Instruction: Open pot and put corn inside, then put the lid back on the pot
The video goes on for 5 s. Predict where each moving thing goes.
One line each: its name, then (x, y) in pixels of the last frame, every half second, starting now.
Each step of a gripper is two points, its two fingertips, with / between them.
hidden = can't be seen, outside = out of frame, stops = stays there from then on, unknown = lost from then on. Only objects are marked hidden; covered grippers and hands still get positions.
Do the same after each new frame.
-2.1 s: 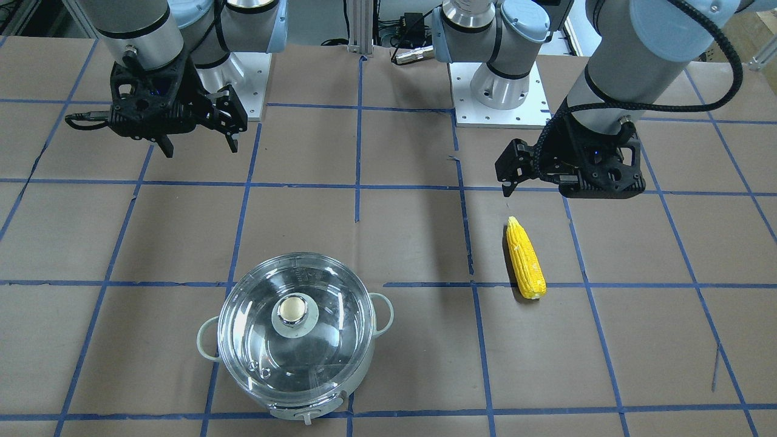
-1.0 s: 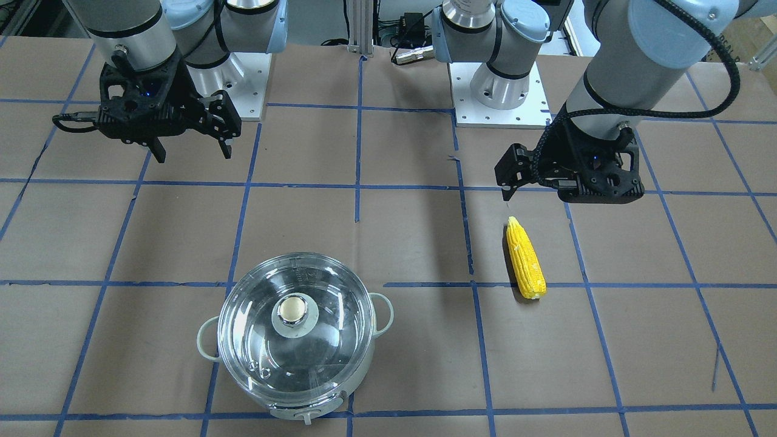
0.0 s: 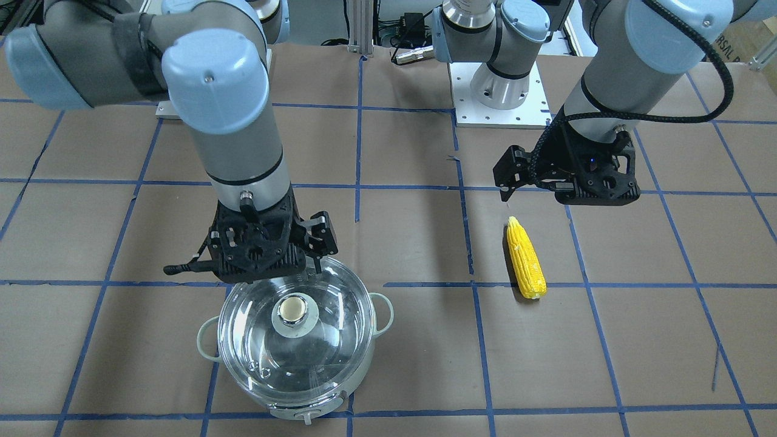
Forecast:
glass pot lid: (295, 322) (295, 322) (295, 322) (295, 322) (291, 323) (283, 325) (215, 335) (127, 331) (77, 314) (63, 315) (62, 316)
robot's left gripper: (559, 198)/(504, 197) (560, 200)/(505, 199) (561, 203)/(506, 202) (561, 223)/(506, 219) (559, 240)/(505, 233) (554, 256)/(504, 247) (572, 258)/(524, 249) (567, 265)/(521, 260) (555, 280)/(512, 279) stops
robot's right gripper: (313, 266)/(251, 274) (327, 309)/(269, 318) (324, 312)/(268, 321) (320, 313)/(268, 321) (308, 313)/(279, 317) (294, 314)/(262, 318) (238, 326)/(201, 332) (131, 313)/(89, 319) (84, 292)/(40, 296) (76, 300)/(34, 304) (75, 301)/(32, 305)

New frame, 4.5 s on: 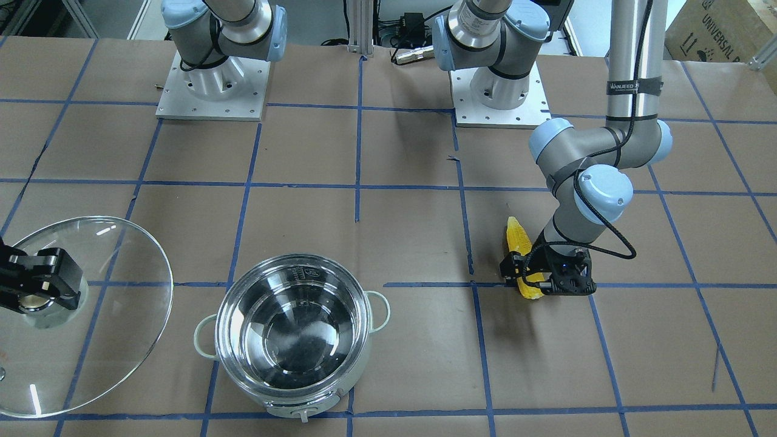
glass pot lid: (62, 316) (62, 316) (62, 316) (63, 316) (65, 316) (66, 315) (67, 315) (68, 314) (130, 316) (197, 317) (261, 318)
yellow corn cob: (524, 259) (527, 259) (529, 259) (520, 247) (506, 231) (451, 255) (383, 292) (314, 329) (307, 333) stops
robot's left gripper: (549, 282)/(509, 282) (550, 279)/(511, 279) (541, 282)/(521, 282) (544, 276)/(530, 277) (497, 257)/(481, 261) (378, 296)/(360, 302) (319, 326)/(301, 332) (343, 313)/(289, 332) (408, 306)/(351, 317) (516, 267)/(456, 272) (544, 228)/(488, 233)
robot's right gripper: (76, 300)/(33, 304) (75, 301)/(33, 305) (76, 302)/(34, 305) (78, 302)/(35, 305) (79, 302)/(37, 305) (80, 300)/(37, 304) (80, 299)/(38, 303) (82, 300)/(40, 304) (104, 305)/(62, 310) (209, 322)/(170, 325) (284, 306)/(249, 307)

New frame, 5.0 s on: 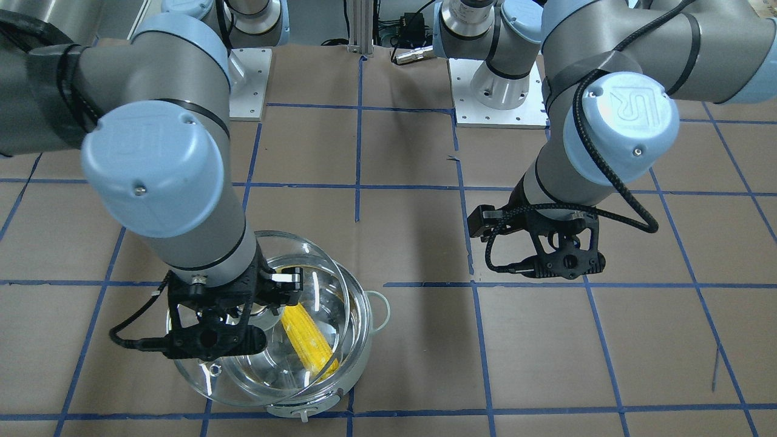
glass pot lid: (260, 318) (272, 318) (284, 318) (296, 318) (296, 319) (295, 319) (292, 321) stops
robot's left gripper: (543, 229)/(487, 234) (558, 222)/(502, 225) (562, 223)/(505, 226) (563, 223)/(505, 226) (563, 223)/(506, 226) (563, 223)/(506, 226) (563, 223)/(506, 226) (563, 223)/(505, 226) (563, 223)/(506, 226) (563, 216)/(505, 219) (570, 216)/(513, 219)
robot's right gripper: (281, 306)/(246, 308) (299, 303)/(267, 304) (309, 311)/(278, 312) (313, 315)/(283, 317) (308, 316)/(277, 318) (306, 317)/(275, 319) (304, 318)/(273, 320) (300, 319)/(268, 322) (310, 316)/(258, 322) (282, 329)/(219, 334) (199, 300)/(128, 306)

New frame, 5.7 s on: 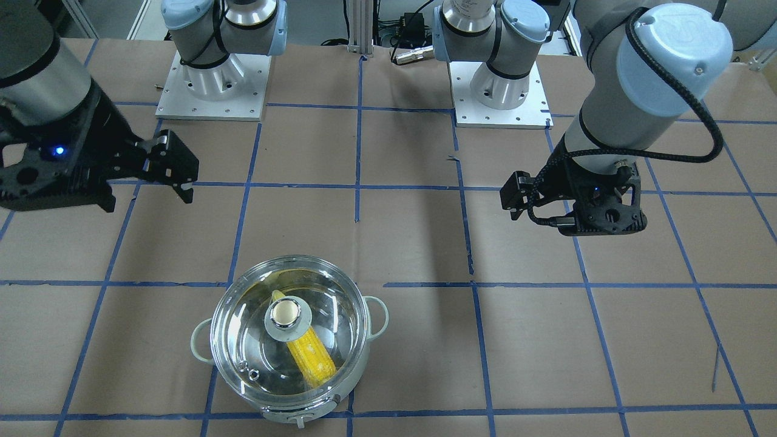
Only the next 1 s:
robot's left gripper: (573, 210)/(515, 212) (567, 180)/(510, 182) (563, 167)/(508, 170)
robot's right gripper: (195, 184)/(127, 191) (208, 157)/(144, 164) (213, 161)/(152, 167)

